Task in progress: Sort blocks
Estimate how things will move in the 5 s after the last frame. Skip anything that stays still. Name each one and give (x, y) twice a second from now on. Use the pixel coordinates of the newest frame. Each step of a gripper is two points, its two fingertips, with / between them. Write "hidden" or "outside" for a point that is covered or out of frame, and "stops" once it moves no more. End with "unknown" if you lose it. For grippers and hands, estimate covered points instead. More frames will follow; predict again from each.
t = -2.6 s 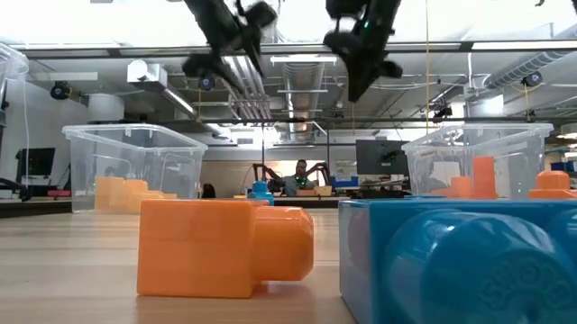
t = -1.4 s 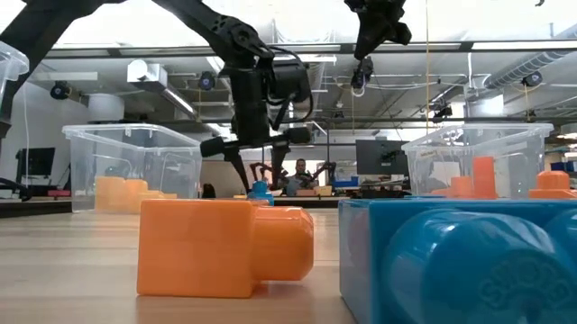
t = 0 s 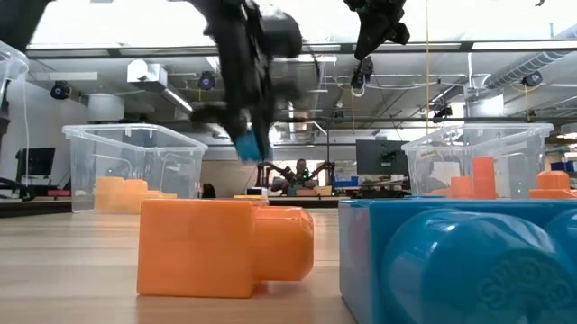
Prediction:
left gripper: (239, 148)/(265, 157) outside outside outside outside outside (175, 11)/(192, 0) (193, 23)/(210, 8) (209, 34)/(225, 16) (211, 39)/(228, 22) (211, 40)/(229, 24)
right gripper: (356, 59)/(360, 59) (354, 63)/(357, 63) (348, 70)/(353, 70) (352, 54)/(357, 55) (359, 32)/(363, 33) (403, 39)/(408, 39) (448, 45)/(453, 45) (496, 93)/(508, 96) (541, 134)/(563, 139) (554, 192)/(575, 189) (534, 204)/(564, 192)

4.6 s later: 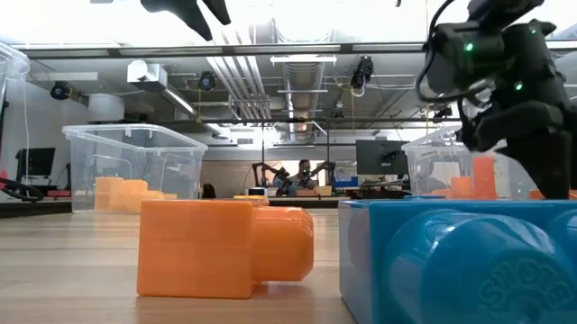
orange block: (553, 195) (553, 184) (513, 155) (473, 126) (441, 112) (444, 160) (445, 188) stops
left gripper: (211, 40)/(229, 23) (211, 40)/(229, 24) (212, 40)/(229, 24) (212, 40)/(230, 24) (217, 43)/(234, 27) (237, 59)/(254, 43) (247, 104)/(262, 96) (255, 138)/(263, 136) (254, 160)/(258, 160) (254, 172)/(257, 172) (253, 176)/(256, 176)
right gripper: (555, 206)/(575, 202) (528, 203)/(561, 189) (492, 170)/(520, 158) (456, 137)/(478, 127) (425, 107)/(442, 101) (414, 93)/(428, 92) (415, 83)/(421, 84) (425, 71)/(428, 72) (428, 64)/(432, 65) stops

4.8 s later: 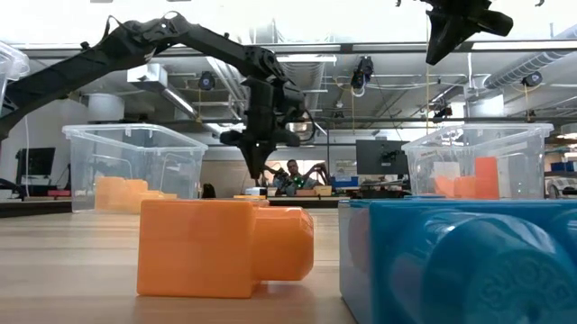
yellow block: (250, 202) (250, 202) (250, 202) (250, 202) (250, 202) (250, 202) (250, 202) (249, 201) (248, 201) (243, 199) (236, 202)
left gripper: (253, 179)/(257, 179) (251, 176)/(255, 176) (254, 145)/(258, 145) (261, 97)/(266, 96) outside outside outside outside outside outside outside
right gripper: (428, 64)/(432, 65) (428, 64)/(432, 65) (412, 66)/(416, 67) (362, 88)/(366, 89) (302, 126)/(306, 127) (266, 152)/(270, 152) (258, 182)/(262, 182) (256, 195)/(263, 196) (255, 195)/(265, 197) (255, 182)/(260, 181) (253, 167)/(258, 167)

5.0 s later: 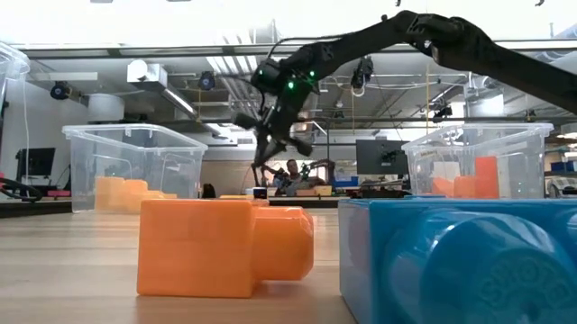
yellow block: (236, 202) (236, 202) (236, 202) (258, 203) (283, 204) (297, 205) stops
right gripper: (253, 167)/(258, 167) (243, 181)/(247, 182) (242, 193)/(245, 194) (263, 196)/(267, 195) (285, 185)/(289, 184) (286, 160)/(290, 160) (281, 158)/(285, 157) (301, 179)/(305, 178) (288, 197)/(294, 195) (282, 200)/(292, 199) (287, 205)/(294, 202)

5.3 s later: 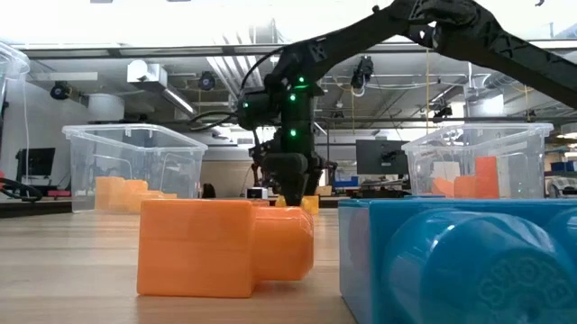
yellow block: (297, 205) (299, 184) (312, 77) hidden hidden hidden hidden hidden hidden hidden (222, 2)
right gripper: (293, 210)/(298, 206) (296, 187)/(303, 184) (309, 74)/(326, 68) outside outside outside outside outside outside outside (326, 14)/(343, 51)

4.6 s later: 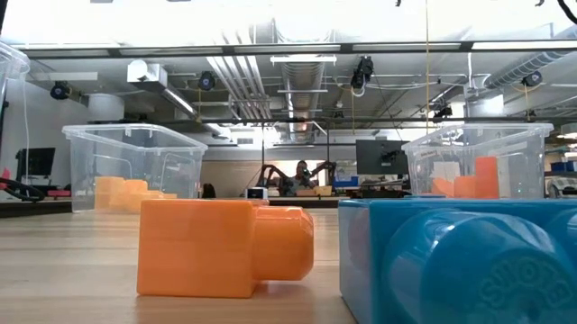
yellow block: hidden (222, 2) (174, 59) (127, 117) (110, 184) (106, 198) stops
left gripper: outside outside outside (124, 107)/(141, 110) (144, 78)/(160, 67) (170, 49)/(182, 26) (171, 41)/(183, 16) (164, 38)/(179, 13) (166, 38)/(181, 13) stops
right gripper: outside (326, 14)/(343, 51) (318, 19)/(335, 51) (310, 25)/(327, 51) (313, 51)/(332, 74) (342, 90)/(359, 101) (376, 128)/(388, 134) (409, 166)/(416, 167) (433, 178)/(439, 179) (427, 187)/(432, 188) (413, 195)/(418, 195)

